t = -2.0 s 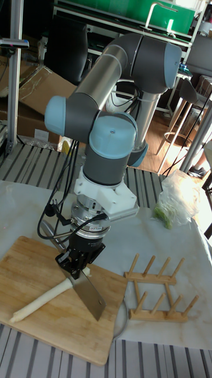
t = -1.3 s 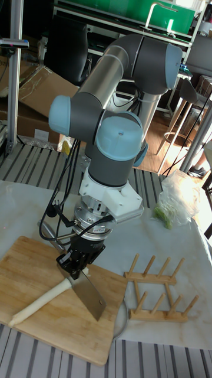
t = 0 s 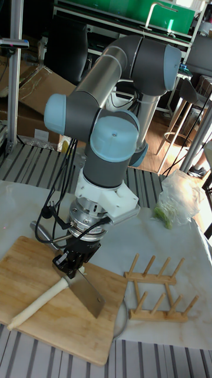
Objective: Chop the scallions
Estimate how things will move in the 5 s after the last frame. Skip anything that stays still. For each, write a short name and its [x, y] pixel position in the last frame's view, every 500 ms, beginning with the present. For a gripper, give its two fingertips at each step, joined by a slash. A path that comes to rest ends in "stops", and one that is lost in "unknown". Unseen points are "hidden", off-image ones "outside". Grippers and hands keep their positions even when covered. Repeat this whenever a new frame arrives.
steel cleaver: [72, 275] [75, 278] [77, 281] [78, 282] [77, 281] [76, 280] [74, 278] [72, 276] stops
white scallion stalk: [46, 298] [49, 301] [51, 303] [52, 305] [52, 305] [51, 306] [50, 303] [48, 301] stops
black two-finger gripper: [71, 278]/[74, 275] [73, 281]/[76, 278] [76, 284]/[79, 281] [76, 285]/[79, 282] [76, 284]/[79, 282] [75, 284]/[78, 282] [73, 282]/[76, 279] [70, 279]/[74, 277] stops

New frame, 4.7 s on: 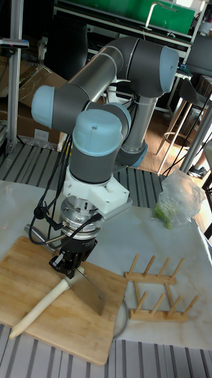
steel cleaver: [71, 275] [71, 277] [71, 278] [71, 278] [71, 278] [71, 277] [71, 278] [71, 279] [71, 279] [70, 278] [69, 276]
black two-finger gripper: [70, 278]/[73, 276] [70, 280]/[73, 278] [70, 282]/[73, 279] [70, 282]/[73, 280] [70, 282]/[73, 279] [69, 281]/[73, 279] [69, 281]/[73, 279] [70, 283]/[74, 280] [71, 283]/[74, 281] [69, 282]/[73, 280] [68, 281]/[71, 278]

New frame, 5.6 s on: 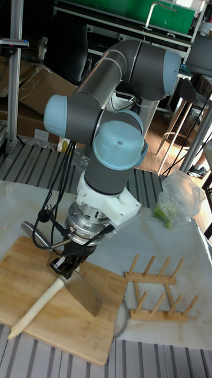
steel cleaver: [67, 274] [69, 274] [71, 275] [71, 277] [70, 280] [65, 278] [61, 275] [59, 274] [62, 276] [66, 278] [69, 279]
white scallion stalk: [43, 302] [44, 302] [45, 302] [45, 303] [45, 304] [42, 303] [38, 302] [37, 301] [39, 303] [41, 304] [43, 305]
black two-finger gripper: [66, 279]/[70, 276] [68, 279]/[71, 276] [70, 279]/[73, 276] [70, 281]/[73, 279] [69, 284]/[73, 282] [65, 282]/[68, 279] [61, 279]/[64, 277] [59, 278]/[62, 276] [62, 280]/[65, 278] [65, 282]/[69, 280] [68, 283]/[71, 281]

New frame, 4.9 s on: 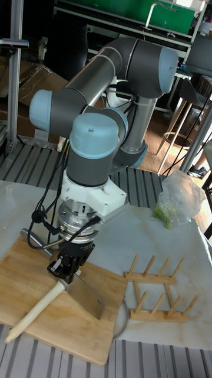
steel cleaver: [69, 279] [66, 277] [64, 275] [62, 273] [67, 277] [71, 280] [72, 281] [72, 283] [73, 284] [74, 283] [75, 282]
white scallion stalk: [43, 305] [44, 304] [44, 303] [45, 303] [46, 304] [47, 306] [47, 306] [47, 307] [47, 307] [48, 307] [49, 306]
black two-finger gripper: [68, 283]/[71, 281] [66, 282]/[69, 279] [64, 279]/[67, 277] [63, 278]/[66, 276] [68, 281]/[71, 279] [71, 284]/[75, 282] [72, 286]/[75, 284] [72, 288]/[76, 286] [73, 289]/[76, 287] [74, 288]/[77, 286] [75, 287]/[78, 285]

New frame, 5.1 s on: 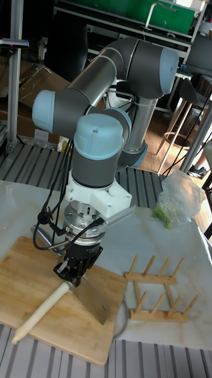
steel cleaver: [76, 282] [75, 286] [67, 282] [58, 276] [58, 273] [64, 270] [67, 267] [64, 268] [62, 271] [60, 276] [57, 275]
white scallion stalk: [49, 306] [48, 308] [44, 313] [40, 319] [39, 322] [40, 322] stops
black two-finger gripper: [75, 287]/[79, 284] [74, 290]/[77, 288] [66, 286]/[70, 284] [57, 281]/[60, 279] [58, 278]/[61, 276] [64, 276]/[68, 273] [66, 272]/[69, 270] [62, 271]/[65, 269] [59, 273]/[63, 271] [57, 278]/[61, 276] [57, 280]/[60, 277]

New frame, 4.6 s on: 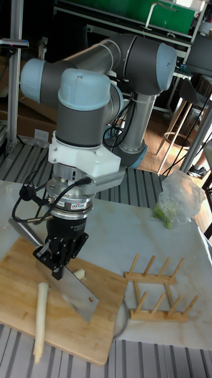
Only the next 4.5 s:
steel cleaver: [60, 277] [57, 274] [59, 264] [60, 255] [60, 256] [58, 260] [57, 265] [56, 271] [51, 284] [43, 301]
black two-finger gripper: [57, 279]/[60, 277] [57, 280]/[60, 277] [58, 269]/[61, 267] [59, 258]/[62, 256] [58, 259]/[62, 257] [56, 263]/[60, 263] [54, 269]/[58, 268] [54, 277]/[58, 275] [49, 289]/[53, 287] [41, 305]/[45, 303]

